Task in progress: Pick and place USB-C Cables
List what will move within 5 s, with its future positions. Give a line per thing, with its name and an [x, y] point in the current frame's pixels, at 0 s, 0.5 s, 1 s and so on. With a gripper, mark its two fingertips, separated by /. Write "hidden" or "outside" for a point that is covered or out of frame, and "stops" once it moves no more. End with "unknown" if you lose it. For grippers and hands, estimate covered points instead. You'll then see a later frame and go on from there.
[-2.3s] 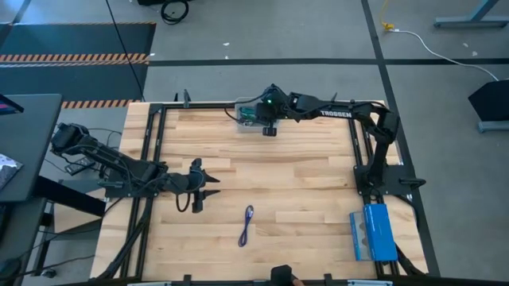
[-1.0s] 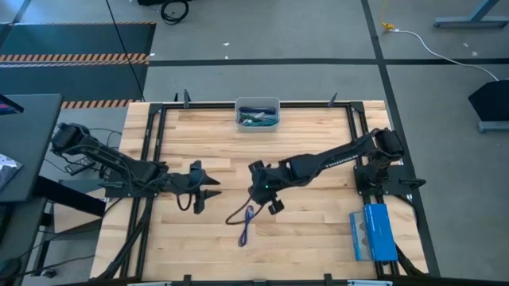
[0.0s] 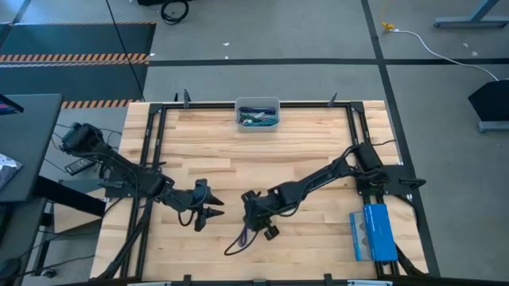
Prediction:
purple coiled USB-C cable: [246, 226] [246, 224] [246, 223] [246, 222] [246, 222] [247, 213] [250, 179] [251, 149] [253, 135] [256, 124] [257, 118]
robot's right gripper: [250, 227]/[247, 221] [248, 225]/[245, 220] [250, 222]/[248, 217] [250, 218]/[250, 218] [250, 218]/[250, 218] [253, 209]/[252, 209] [256, 179]/[256, 178] [258, 147]/[258, 147] [258, 115]/[258, 115] [261, 108]/[261, 107] [259, 111]/[259, 109]

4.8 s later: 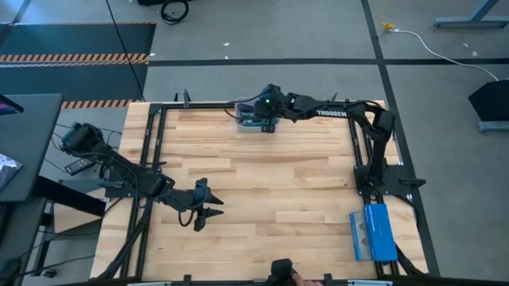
purple coiled USB-C cable: [257, 118] [256, 118] [256, 118] [258, 118] [259, 120] [261, 121] [264, 126] [265, 138] [264, 152] [263, 165] [262, 169]
clear plastic container of cables: [258, 114] [258, 114] [258, 114] [259, 116] [261, 117] [263, 119] [264, 124] [264, 136] [263, 151] [262, 163] [262, 166]
robot's left gripper: [224, 204]/[224, 213] [224, 204]/[224, 213] [223, 205]/[223, 214] [227, 163]/[232, 169] [224, 118]/[229, 121] [235, 122]/[237, 122] [238, 121]/[239, 121] [233, 129]/[233, 130] [231, 147]/[231, 147] [231, 178]/[231, 179] [230, 185]/[230, 186]
robot's right gripper: [260, 109]/[260, 108] [258, 112]/[260, 106] [260, 117]/[264, 113] [278, 112]/[283, 109] [282, 111]/[287, 108] [282, 112]/[287, 110] [284, 120]/[284, 120] [285, 135]/[285, 135] [285, 155]/[285, 155] [287, 161]/[287, 161] [286, 168]/[286, 168]

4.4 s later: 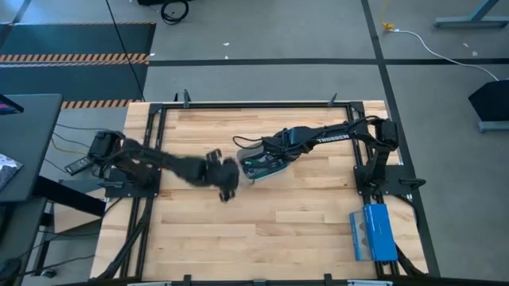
purple coiled USB-C cable: [263, 164] [262, 168] [261, 172] [260, 175] stops
clear plastic container of cables: [262, 162] [262, 166] [261, 169] [260, 172] stops
robot's left gripper: [231, 171]/[231, 172] [230, 185]/[230, 186] [228, 188]/[228, 189] [228, 190]/[228, 190] [227, 186]/[227, 187] [218, 168]/[218, 169] [220, 169]/[220, 170] [226, 170]/[226, 171] [234, 171]/[234, 172] stops
robot's right gripper: [287, 160]/[287, 160] [286, 166]/[286, 166] [286, 177]/[286, 177] [280, 176]/[284, 175] [278, 170]/[283, 166] [296, 172]/[297, 168] [293, 168]/[293, 168] [288, 166]/[288, 166] [283, 174]/[283, 174] stops

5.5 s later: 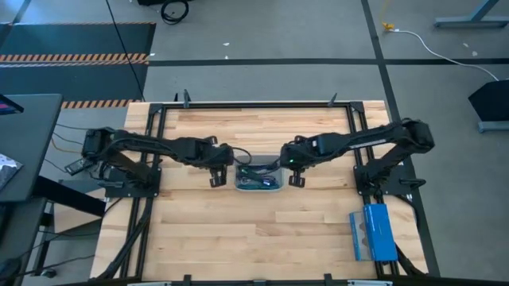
robot's left gripper: [223, 164]/[223, 165] [221, 161]/[221, 161] [222, 173]/[223, 174] [210, 178]/[210, 179] [202, 177]/[201, 178] [194, 177]/[194, 178] [194, 176]/[194, 177] [186, 177]/[185, 178] [187, 173]/[186, 173] [193, 170]/[193, 170] [196, 169]/[196, 169]
robot's right gripper: [289, 166]/[289, 166] [293, 165]/[293, 165] [303, 167]/[303, 166] [305, 164]/[305, 164] [309, 162]/[309, 161] [315, 160]/[315, 160] [314, 169]/[314, 168] [315, 172]/[315, 172] [315, 169]/[314, 168] stops

